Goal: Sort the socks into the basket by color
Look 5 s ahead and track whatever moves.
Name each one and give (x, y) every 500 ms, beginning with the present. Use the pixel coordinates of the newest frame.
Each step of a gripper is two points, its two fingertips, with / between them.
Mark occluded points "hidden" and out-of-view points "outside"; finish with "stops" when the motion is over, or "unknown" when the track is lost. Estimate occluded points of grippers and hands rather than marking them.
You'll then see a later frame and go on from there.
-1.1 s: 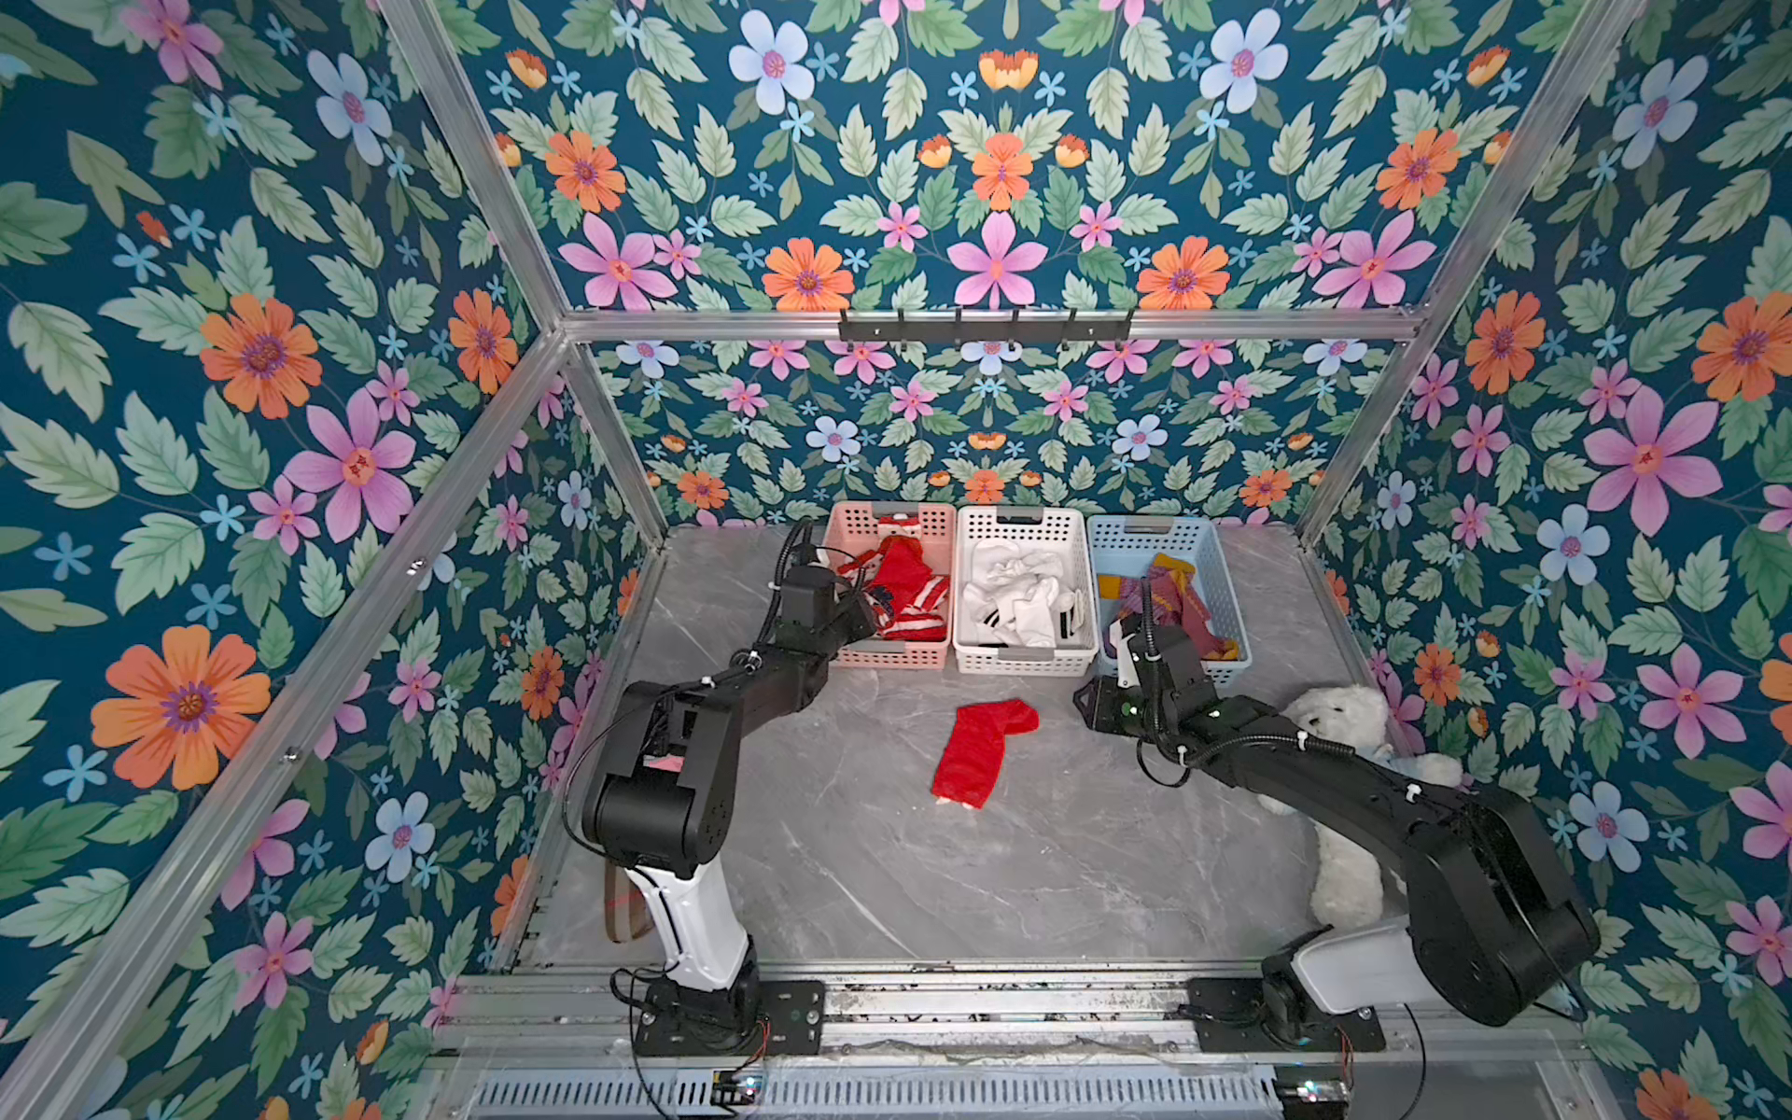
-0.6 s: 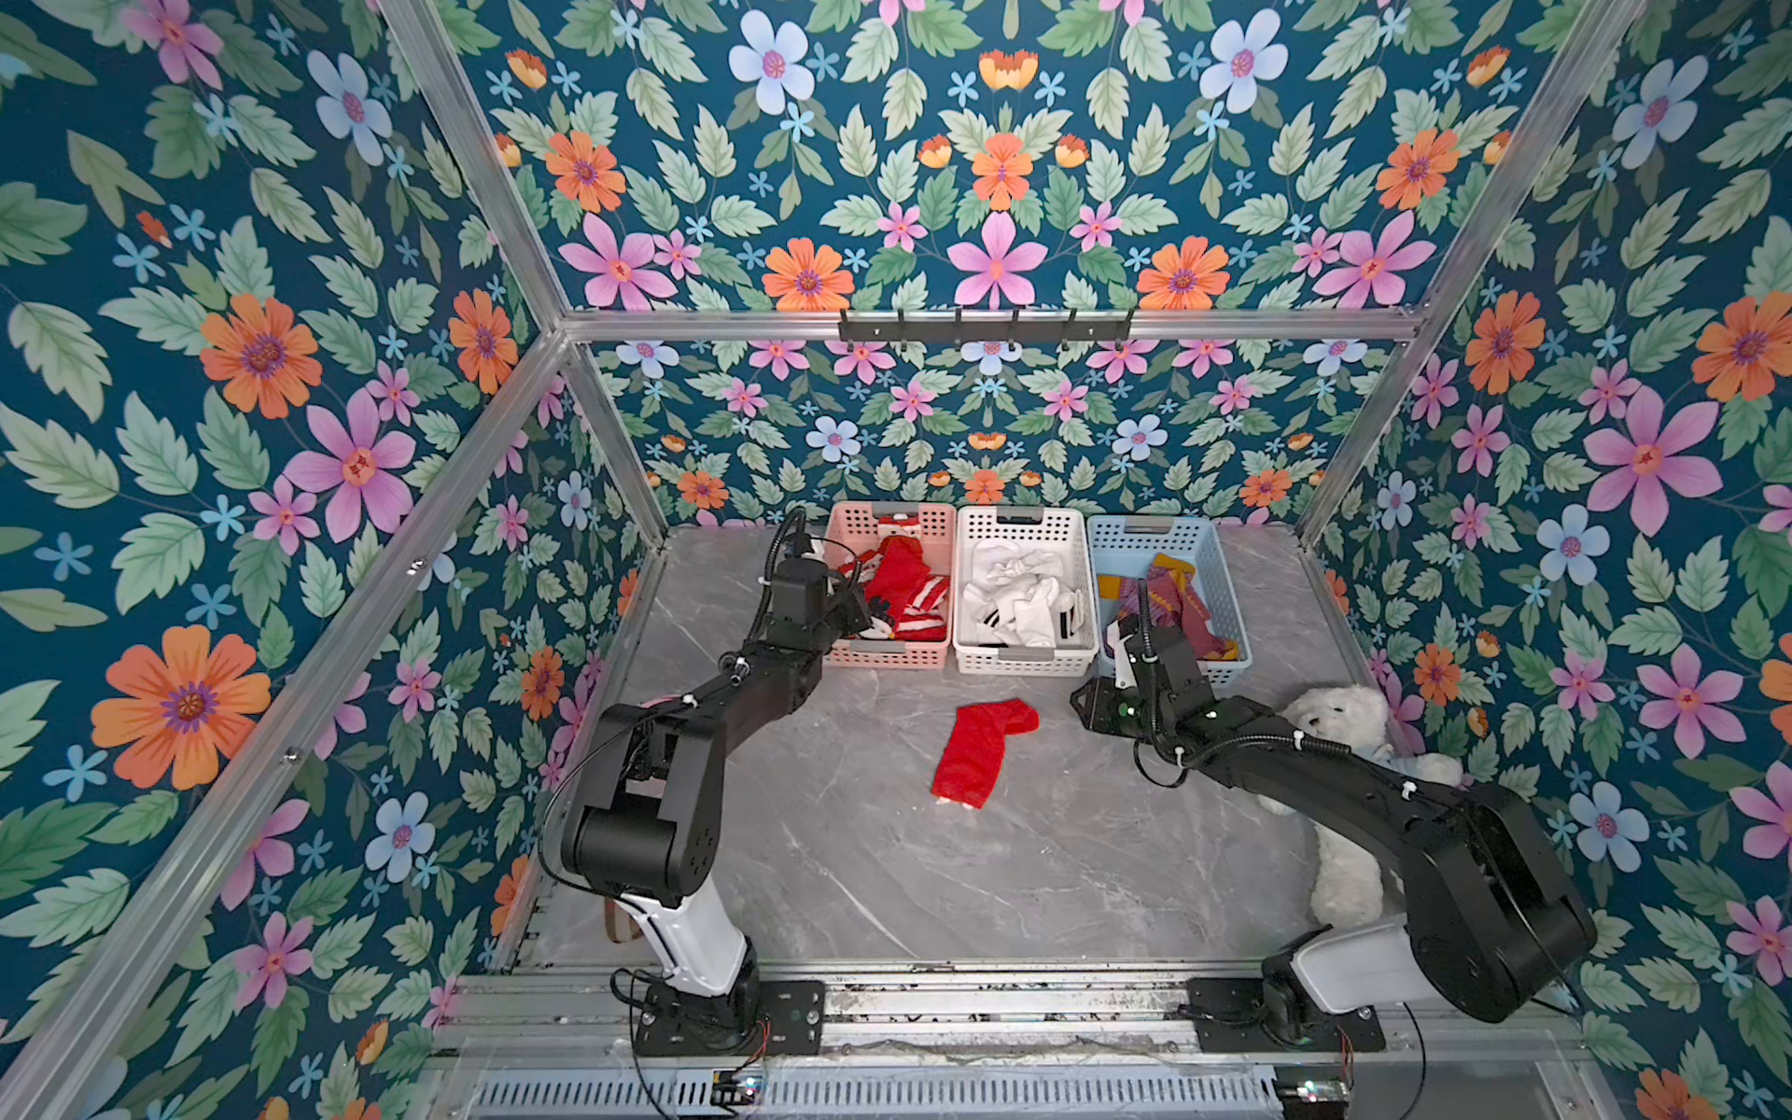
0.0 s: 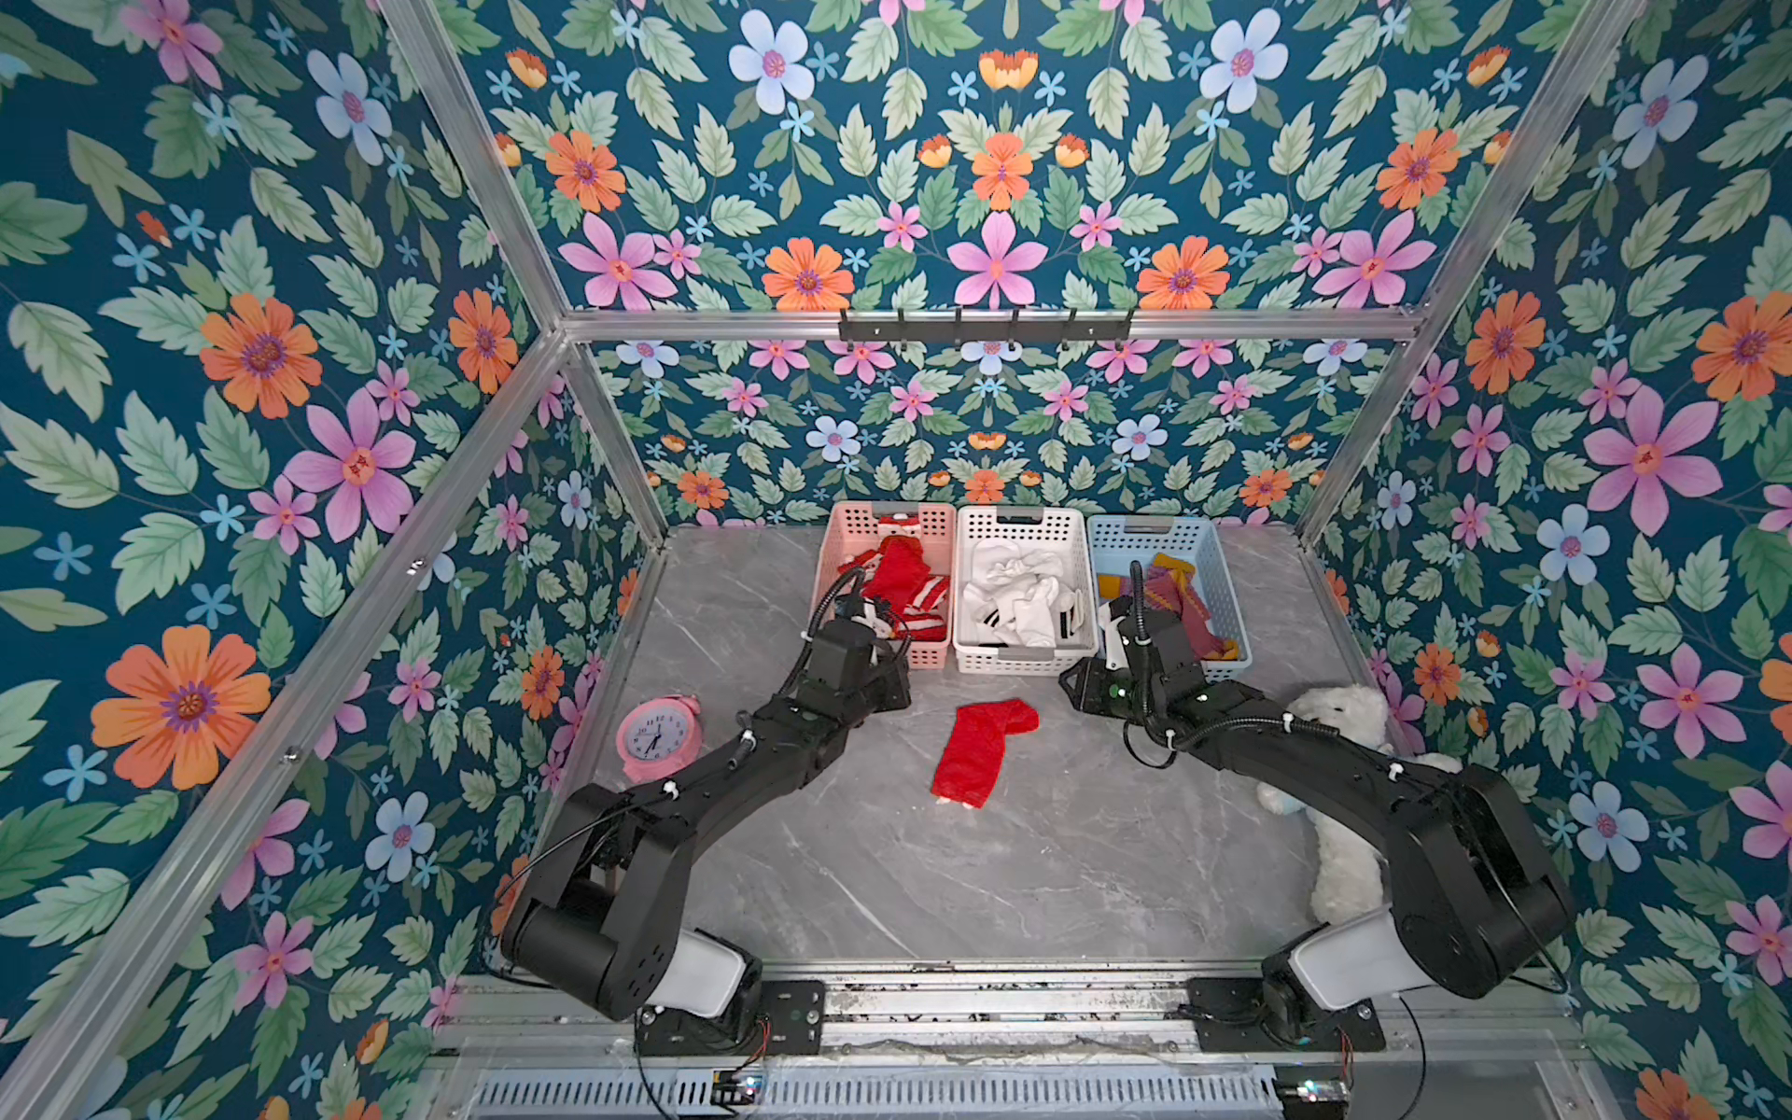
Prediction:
red sock: (977, 748) (977, 748) (977, 748) (977, 748) (982, 748) (985, 748) (984, 712) (948, 634) (905, 601) (888, 591) (885, 591)
left gripper: (902, 703)/(907, 675) (921, 792)/(932, 767) (952, 804)/(966, 770) (971, 808)/(989, 777) (979, 811)/(992, 787) (984, 810)/(993, 794) (977, 736)/(984, 725) (949, 610)/(950, 597) (910, 572)/(910, 558) (889, 563)/(889, 549) (885, 563)/(885, 544)
right gripper: (1061, 692)/(1072, 666) (1056, 675)/(1067, 650) (1064, 678)/(1075, 652) (1071, 680)/(1082, 655) (1075, 683)/(1086, 657) (1077, 683)/(1086, 658) (1083, 684)/(1094, 659) (1095, 688)/(1102, 663) (1107, 698)/(1110, 673) stops

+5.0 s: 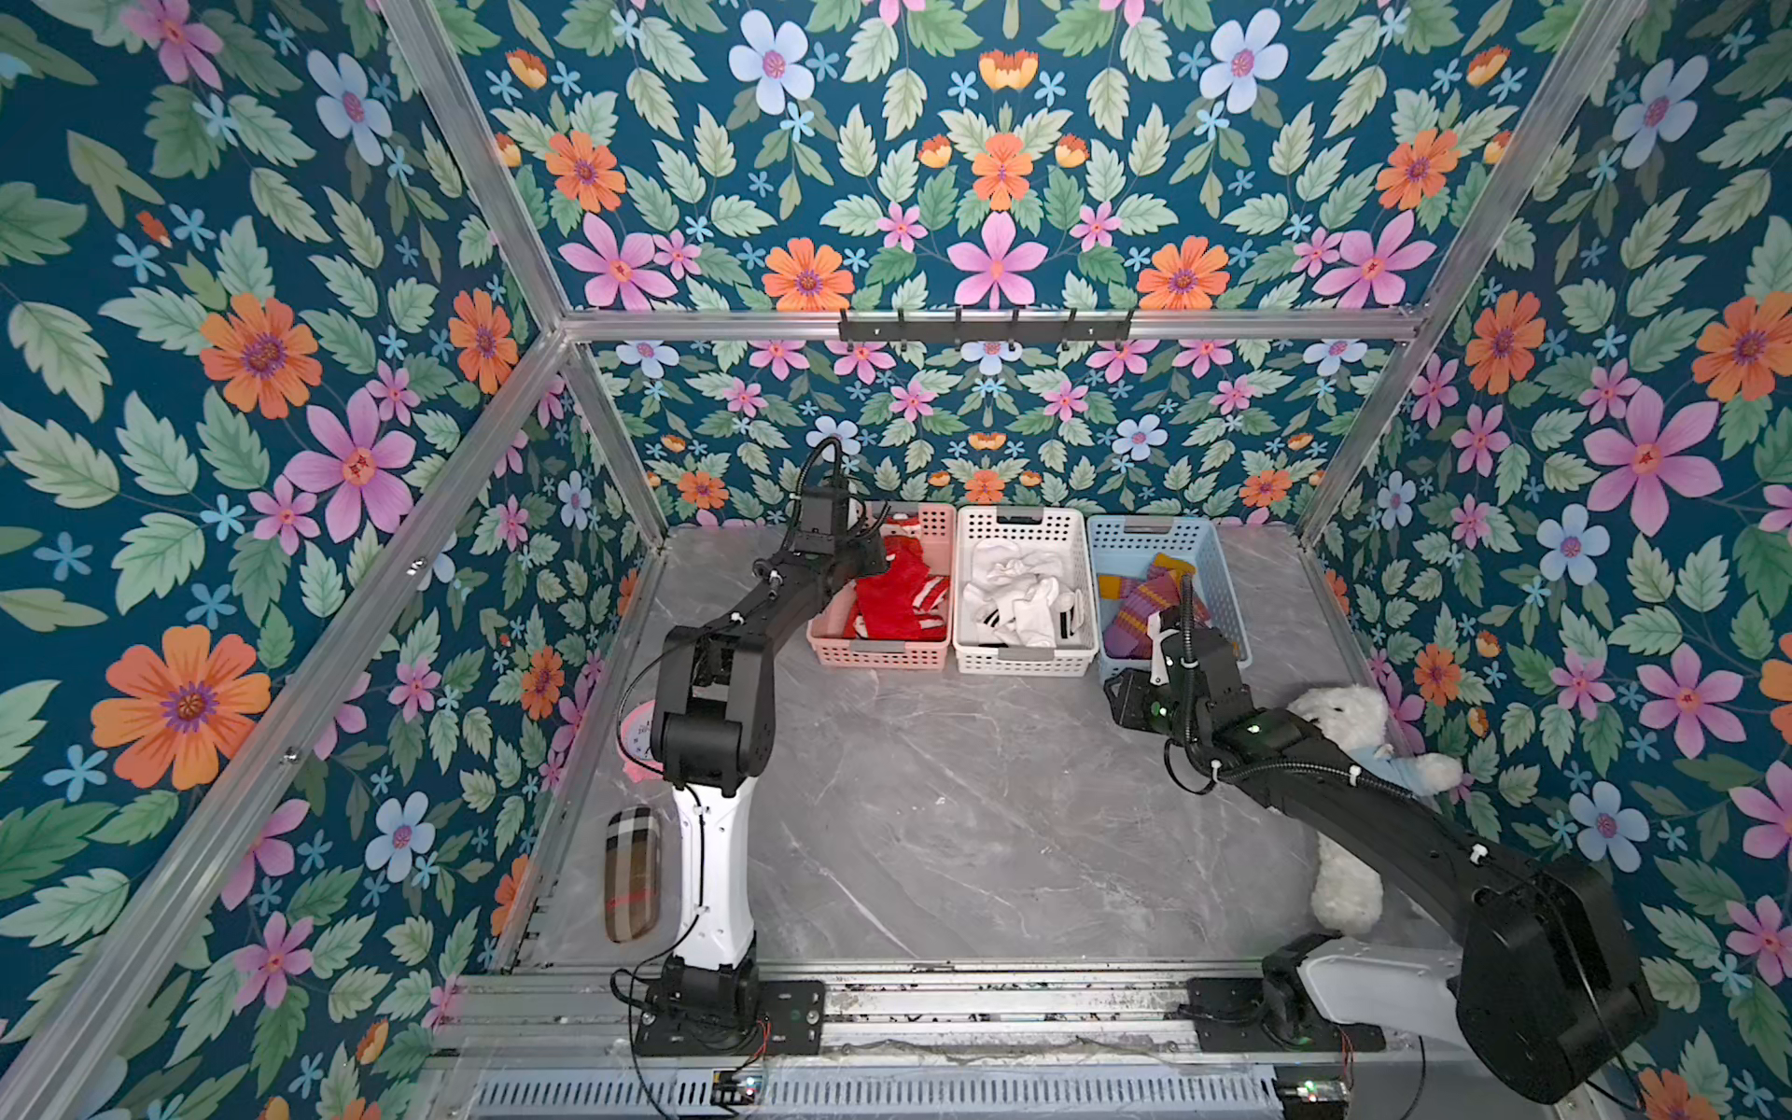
white teddy bear: (1358, 801) (1358, 801) (1358, 801) (1358, 801) (1358, 801) (1358, 801) (1358, 801) (1358, 801) (1350, 785) (1321, 753) (1308, 748)
left gripper: (885, 563)/(885, 543) (879, 535)/(876, 504) (863, 547)/(859, 509) (838, 567)/(833, 525) (814, 593)/(807, 547) (805, 612)/(798, 566) (825, 691)/(796, 652) (829, 733)/(798, 690) (809, 717)/(785, 672) stops
right gripper: (1106, 700)/(1112, 675) (1106, 700)/(1112, 672) (1114, 677)/(1120, 644) (1134, 677)/(1141, 642) (1151, 684)/(1161, 645) (1200, 668)/(1214, 629) (1234, 702)/(1253, 663) (1227, 733)/(1245, 691) (1208, 742)/(1223, 697) (1179, 746)/(1182, 699) (1184, 731)/(1182, 683)

